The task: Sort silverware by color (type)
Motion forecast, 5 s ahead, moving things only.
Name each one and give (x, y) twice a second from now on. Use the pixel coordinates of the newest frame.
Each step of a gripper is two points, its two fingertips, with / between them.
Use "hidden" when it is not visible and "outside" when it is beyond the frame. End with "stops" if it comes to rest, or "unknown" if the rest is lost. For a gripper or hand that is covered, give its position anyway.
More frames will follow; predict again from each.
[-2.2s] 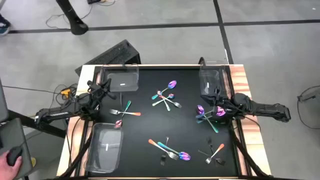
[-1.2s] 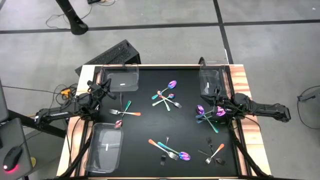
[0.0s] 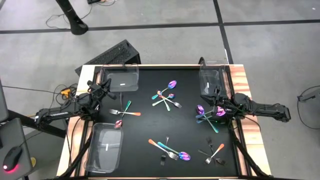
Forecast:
robot's left gripper: (112, 80)/(112, 80) (112, 80)/(112, 80) (112, 80)/(112, 80) (113, 80)/(113, 80) (119, 85)/(119, 85) (126, 86)/(126, 86) (127, 87)/(127, 87) (126, 86)/(126, 87) (126, 85)/(126, 87) (125, 85)/(126, 87) (124, 83)/(126, 87)
robot's right gripper: (201, 97)/(201, 96) (201, 97)/(201, 96) (202, 95)/(202, 95) (205, 91)/(205, 91) (198, 94)/(199, 93) (192, 100)/(194, 98) (201, 112)/(202, 110) (207, 111)/(210, 109) (204, 105)/(209, 101) (199, 108)/(204, 106) (197, 113)/(201, 110)

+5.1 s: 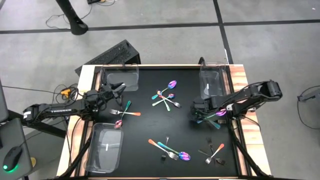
large iridescent spoon: (206, 118) (204, 101) (206, 84) (218, 80) (218, 82) stops
robot's right gripper: (196, 114)/(199, 111) (191, 105)/(191, 105) (207, 71)/(207, 71) (218, 68)/(219, 67) (195, 78)/(200, 75) (174, 100)/(177, 96) (173, 109)/(176, 105) (174, 109)/(175, 107) (175, 104)/(175, 104) (176, 103)/(177, 102) (173, 112)/(176, 107)

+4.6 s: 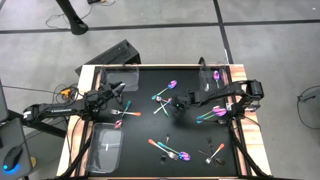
orange-handled fork: (169, 102) (170, 102) (165, 94) (149, 92) (139, 94) (138, 94) (124, 83) (123, 78) (124, 78) stops
small iridescent spoon: (162, 106) (163, 106) (152, 111) (143, 115) stops
robot's left gripper: (123, 82)/(125, 85) (123, 83)/(125, 86) (125, 85)/(127, 88) (129, 88)/(131, 94) (138, 92)/(138, 99) (142, 93)/(143, 96) (125, 78)/(125, 78) (120, 74)/(120, 74) (118, 71)/(122, 74) (134, 89)/(137, 94) (138, 106)/(140, 111)
robot's right gripper: (175, 105)/(177, 103) (174, 112)/(176, 108) (173, 103)/(173, 103) (150, 98)/(150, 98) (142, 102)/(142, 101) (142, 103)/(142, 103) (147, 103)/(149, 99) (145, 104)/(148, 100) (146, 105)/(149, 101) (147, 104)/(149, 102) (150, 110)/(152, 107)

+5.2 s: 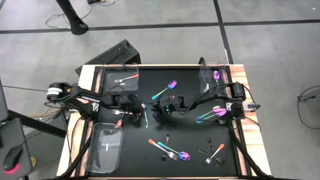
small iridescent spoon: (146, 114) (154, 112) (159, 110) stops
robot's left gripper: (142, 107)/(143, 112) (155, 101)/(157, 106) (154, 96)/(156, 101) (142, 107)/(144, 113) (141, 116)/(142, 122) (142, 115)/(144, 120) (142, 119)/(144, 125) (142, 122)/(145, 127) (148, 106)/(151, 111) (147, 95)/(150, 100) (147, 93)/(150, 98)
robot's right gripper: (151, 110)/(153, 107) (163, 107)/(165, 104) (167, 114)/(169, 111) (161, 130)/(162, 126) (163, 138)/(163, 134) (169, 149)/(168, 144) (166, 159)/(164, 155) (179, 151)/(178, 146) (205, 142)/(208, 140) (212, 151)/(215, 149) (211, 147)/(213, 146)

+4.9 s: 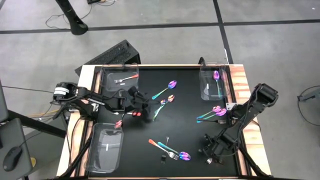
black fork: hidden hidden hidden (168, 109) (164, 110) (159, 111) (137, 113) (117, 113) (111, 129) (106, 150) (108, 150)
robot's left gripper: (147, 94)/(150, 98) (147, 100)/(150, 105) (149, 100)/(151, 105) (156, 108)/(157, 113) (162, 109)/(162, 114) (161, 113)/(161, 113) (136, 118)/(136, 119) (118, 124)/(118, 125) (116, 131)/(116, 132) (106, 152)/(106, 152) (100, 149)/(103, 151)
robot's right gripper: (210, 150)/(214, 148) (205, 138)/(205, 137) (184, 116)/(184, 116) (164, 104)/(164, 104) (159, 108)/(159, 107) (159, 109)/(159, 107) (161, 107)/(163, 101) (161, 106)/(164, 101) stops

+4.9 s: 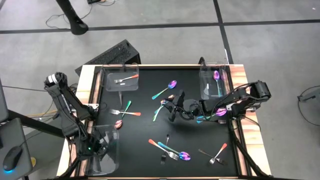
large iridescent spoon: (165, 89) (165, 89) (165, 89) (165, 89) (165, 89) (165, 89) (165, 89) (165, 89) (165, 89) (162, 89) (178, 86)
robot's left gripper: (101, 151)/(102, 152) (106, 134)/(110, 138) (130, 110)/(133, 115) (141, 102)/(143, 108) (145, 101)/(147, 107) (142, 97)/(145, 103) (142, 93)/(144, 98) (141, 93)/(144, 98) (137, 91)/(141, 95) stops
robot's right gripper: (162, 104)/(165, 99) (161, 109)/(163, 103) (165, 111)/(166, 107) (169, 107)/(170, 103) (164, 95)/(165, 91) (165, 92)/(165, 88) (168, 89)/(168, 86) (170, 77)/(172, 74) (174, 83)/(176, 80) (171, 85)/(172, 85) (184, 75)/(184, 75)

